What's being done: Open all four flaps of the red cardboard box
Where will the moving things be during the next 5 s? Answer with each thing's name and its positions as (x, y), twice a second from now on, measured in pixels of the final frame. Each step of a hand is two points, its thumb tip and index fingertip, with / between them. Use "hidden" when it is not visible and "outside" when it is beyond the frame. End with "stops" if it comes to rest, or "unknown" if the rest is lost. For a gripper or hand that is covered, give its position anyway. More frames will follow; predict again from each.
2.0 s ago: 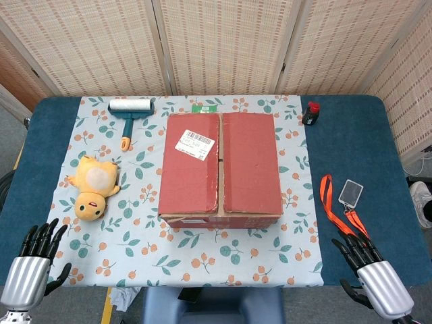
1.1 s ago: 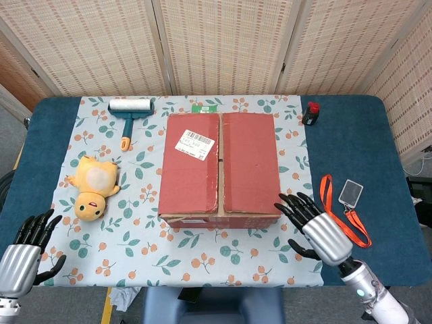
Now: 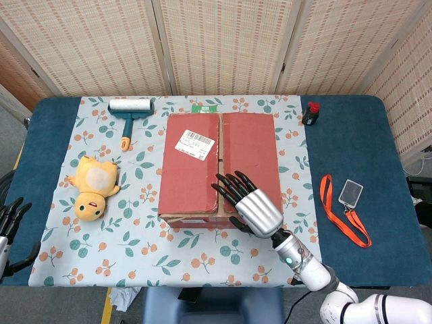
red cardboard box: (221, 171) (221, 171) (221, 170) (233, 167) (228, 170) stops
left robot hand: (39, 242)/(30, 204) (36, 240)/(28, 202) (36, 243)/(28, 205) (43, 246)/(37, 208) (55, 247)/(51, 210) (91, 242)/(92, 205) (129, 232)/(129, 195) (163, 228)/(163, 189) (178, 222)/(176, 182) (188, 217)/(187, 179) (190, 213)/(191, 176)
right robot hand: (231, 218)/(212, 185) (227, 212)/(209, 177) (222, 205)/(203, 172) (286, 189)/(281, 150) (358, 224)/(371, 182) (361, 245)/(366, 205) (360, 255)/(358, 213) (359, 258)/(358, 215) (361, 258)/(361, 216) (368, 255)/(370, 213) (370, 252)/(375, 210)

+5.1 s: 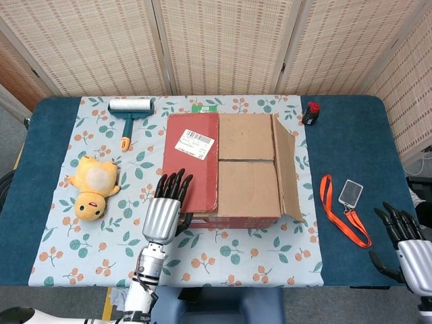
red cardboard box: (229, 171) (229, 171) (218, 169) (212, 169) (218, 171) (218, 171) (218, 171) (218, 171) (218, 171) (218, 171) (219, 160)
left robot hand: (190, 213)/(192, 176) (192, 210)/(193, 172) (165, 199)/(163, 165) (134, 195)/(128, 162) (119, 207)/(110, 171) (98, 209)/(86, 171) (79, 195)/(64, 156) (76, 189)/(61, 150) (67, 184)/(51, 146) (61, 180)/(45, 142) (50, 175)/(32, 137)
right robot hand: (371, 252)/(375, 209) (369, 253)/(373, 211) (367, 255)/(370, 213) (362, 257)/(362, 214) (344, 239)/(339, 196) (306, 202)/(296, 160) (265, 173)/(253, 137) (255, 161)/(242, 128) (252, 156)/(237, 116) (248, 122)/(238, 82) (254, 93)/(247, 53)

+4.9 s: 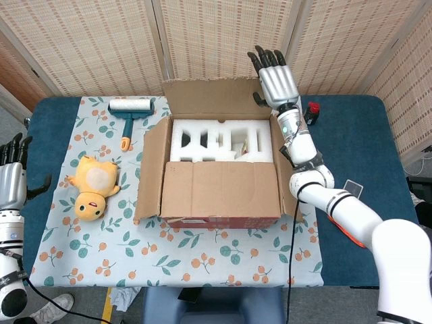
red cardboard box: (219, 159) (219, 163) (219, 171) (219, 171) (219, 171) (219, 171) (219, 171) (219, 172) (219, 173) (219, 177) (219, 183)
left robot hand: (49, 175)/(31, 137) (52, 176)/(34, 138) (55, 180)/(37, 142) (56, 182)/(38, 144) (53, 181)/(33, 142) (54, 178)/(35, 140) (58, 178)/(41, 140) (67, 177)/(53, 140) (81, 176)/(70, 140) (85, 180)/(76, 143) (88, 195)/(82, 158)
right robot hand: (254, 93)/(248, 53) (251, 92)/(246, 52) (240, 137)/(228, 99) (248, 165)/(240, 126) (244, 162)/(242, 126) (239, 167)/(237, 133) (239, 168)/(237, 133) (245, 171)/(241, 131) (254, 191)/(247, 144) (257, 233)/(239, 180) (281, 248)/(263, 199)

